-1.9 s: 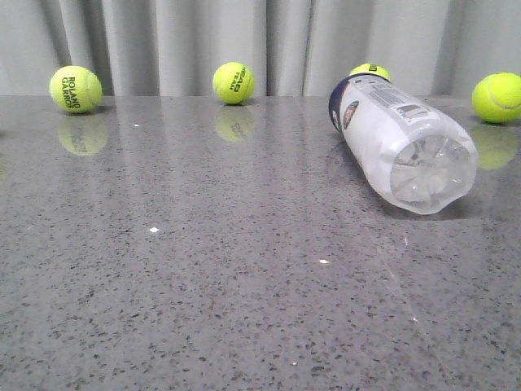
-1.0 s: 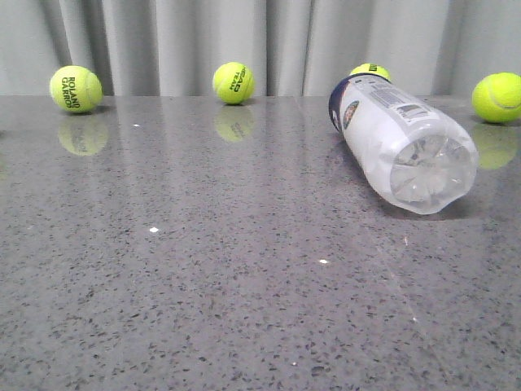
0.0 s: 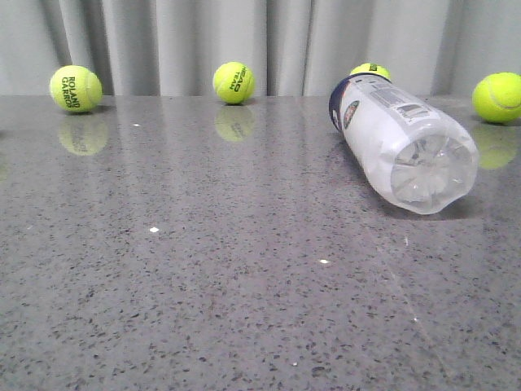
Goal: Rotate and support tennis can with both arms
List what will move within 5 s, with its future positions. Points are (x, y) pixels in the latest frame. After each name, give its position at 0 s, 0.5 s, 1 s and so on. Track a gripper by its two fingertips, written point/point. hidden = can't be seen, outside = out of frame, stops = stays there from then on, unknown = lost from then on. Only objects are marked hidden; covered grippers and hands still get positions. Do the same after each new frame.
white and blue tennis ball can: (400, 139) (400, 139) (400, 139) (400, 139) (401, 139) (405, 139) (405, 126) (365, 64) (305, 46) (281, 89) (277, 116)
robot's right gripper: outside outside outside outside (446, 78)/outside (383, 158)/(448, 173) (383, 171)/(438, 184) (349, 93)/(386, 94) (324, 101)/(318, 79) (305, 150)/(294, 126) (300, 178)/(293, 154)

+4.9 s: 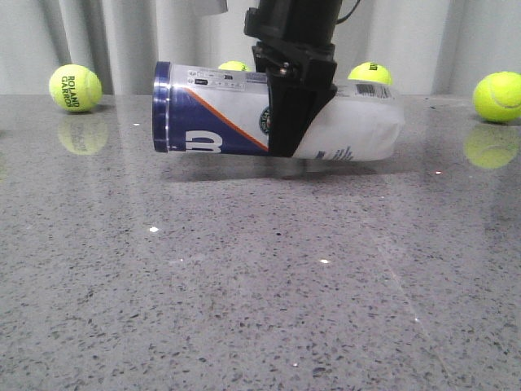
white and blue tennis ball can: (278, 113) (276, 125) (275, 131) stops
robot's right gripper: (302, 175)/(292, 151) (299, 180)/(293, 152) (302, 162)/(296, 134) (301, 81)/(326, 69) (352, 33)/(358, 33) (486, 47)/(486, 47) outside outside outside outside outside

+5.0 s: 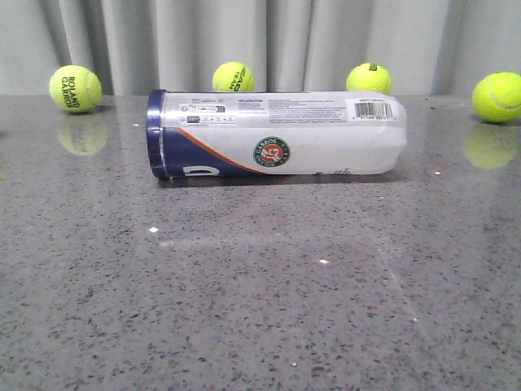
white and blue tennis ball can: (275, 134) (275, 134) (275, 134) (275, 134) (275, 134) (276, 132) (282, 125) (279, 102) (260, 35) (227, 31) (220, 36)
robot's left gripper: outside outside outside (112, 102)/(142, 59) (177, 146)/(202, 101) (216, 142)/(241, 97) (227, 123)/(233, 112) (235, 109)/(237, 104) outside outside outside

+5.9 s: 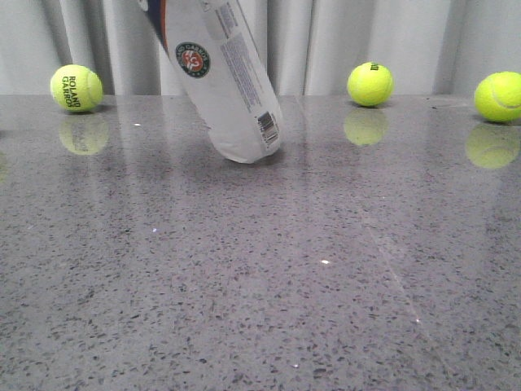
white and blue tennis ball can: (209, 47) (257, 39) (270, 37) stops

